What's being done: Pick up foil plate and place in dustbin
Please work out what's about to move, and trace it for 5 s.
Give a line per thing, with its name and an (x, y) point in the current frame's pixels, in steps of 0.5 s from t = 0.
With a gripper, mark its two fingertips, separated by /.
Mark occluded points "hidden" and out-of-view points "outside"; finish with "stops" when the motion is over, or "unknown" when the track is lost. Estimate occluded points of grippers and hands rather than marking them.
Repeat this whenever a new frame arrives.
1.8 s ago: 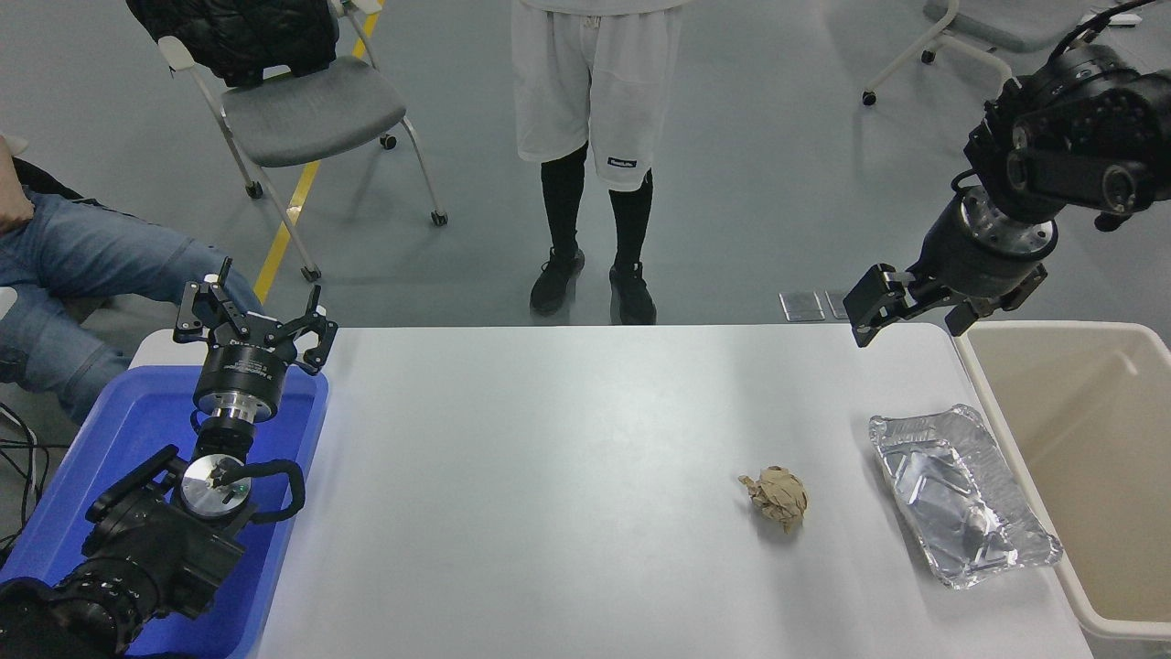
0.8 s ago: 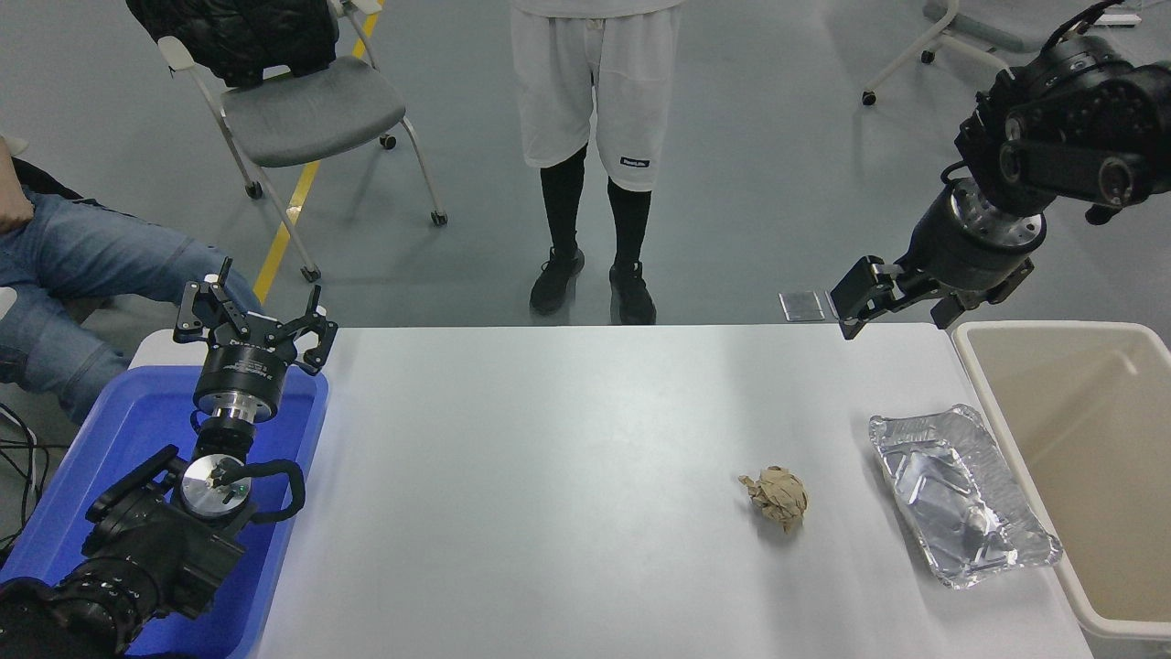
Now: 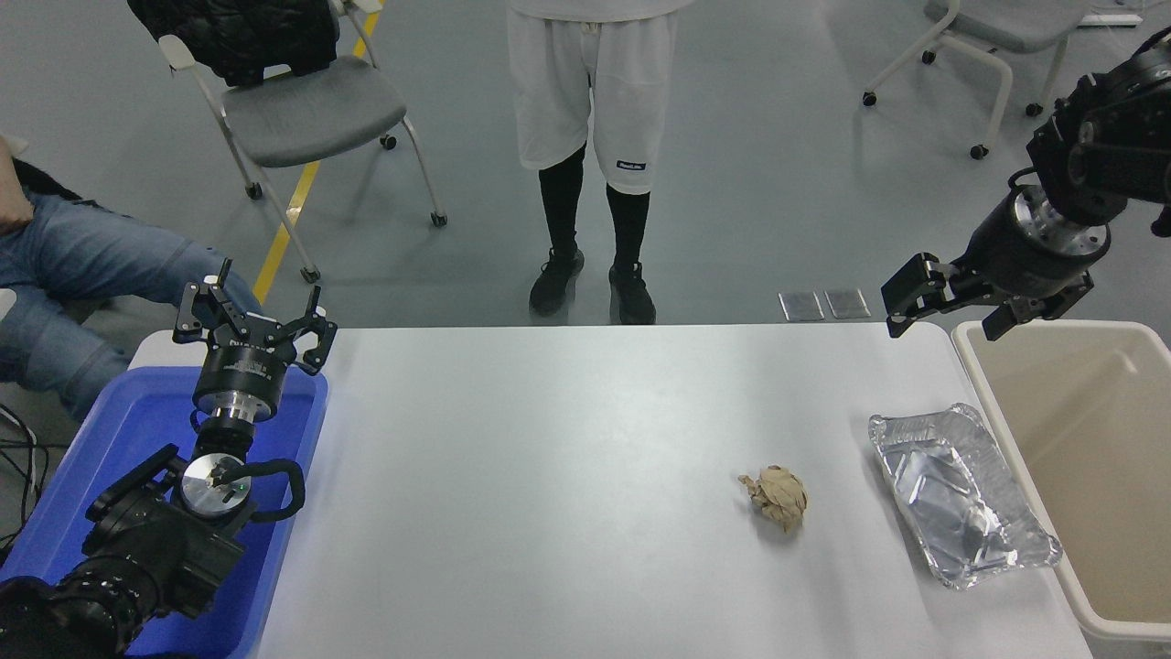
silver foil tray: (961, 494) (961, 494) (961, 494) (961, 494) (961, 494) (961, 494) (966, 486) (968, 474) (987, 439) (1026, 376) (1070, 288)
robot's right gripper: (900, 332)/(990, 333) (921, 394)/(1004, 392) (937, 432)/(1014, 425) (969, 490)/(1043, 479) (987, 499)/(1064, 496) (977, 494)/(1043, 502) (1007, 504)/(1007, 504) (1002, 506)/(1002, 506) (1034, 478)/(1034, 478) (1075, 401)/(1075, 401) (1141, 320)/(1141, 320)

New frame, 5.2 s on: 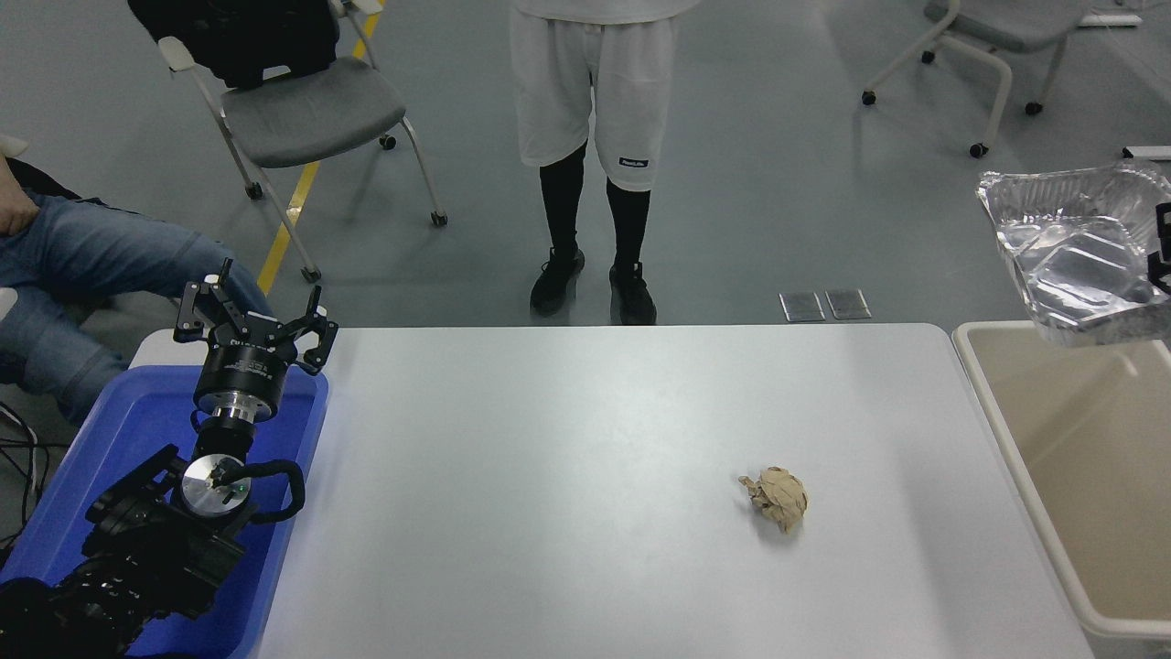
silver foil tray: (1087, 253) (1116, 186) hidden (1169, 421) (1167, 419) (1158, 424) (1132, 462) hidden hidden hidden hidden
robot's right gripper: (1169, 256)/(1169, 256) outside outside outside outside outside outside outside outside outside (1086, 288)/outside

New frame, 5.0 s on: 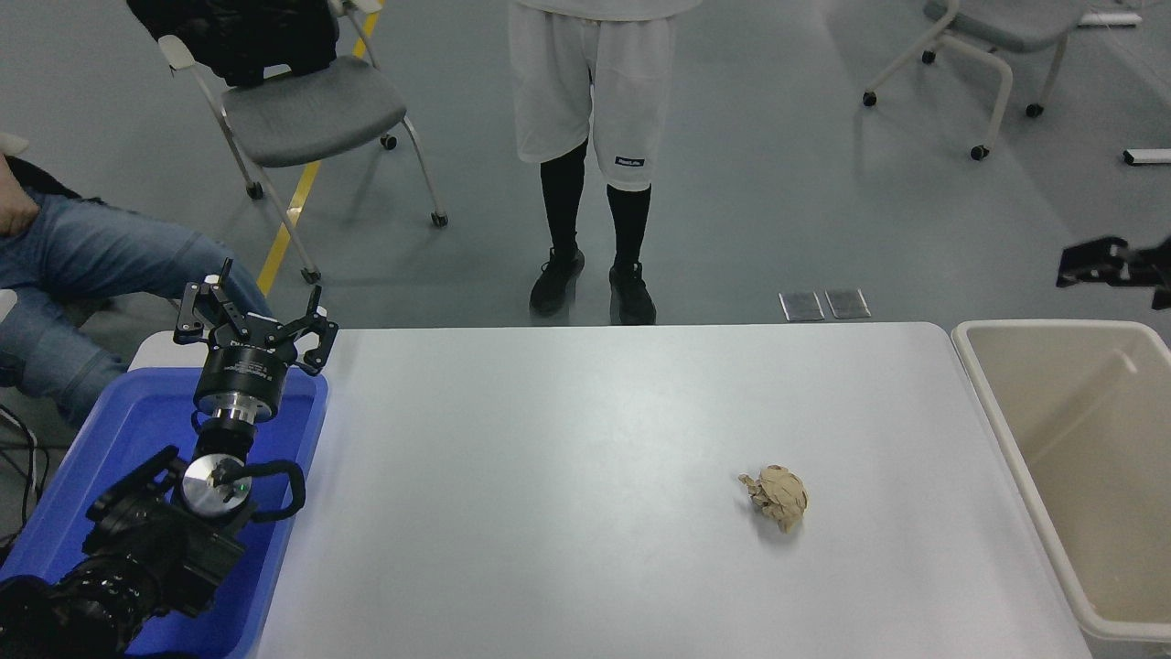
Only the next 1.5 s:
robot's right gripper: (1076, 286)/(1168, 307) (985, 267)/(1074, 275) (924, 312)/(1012, 302) (885, 293)/(973, 281)

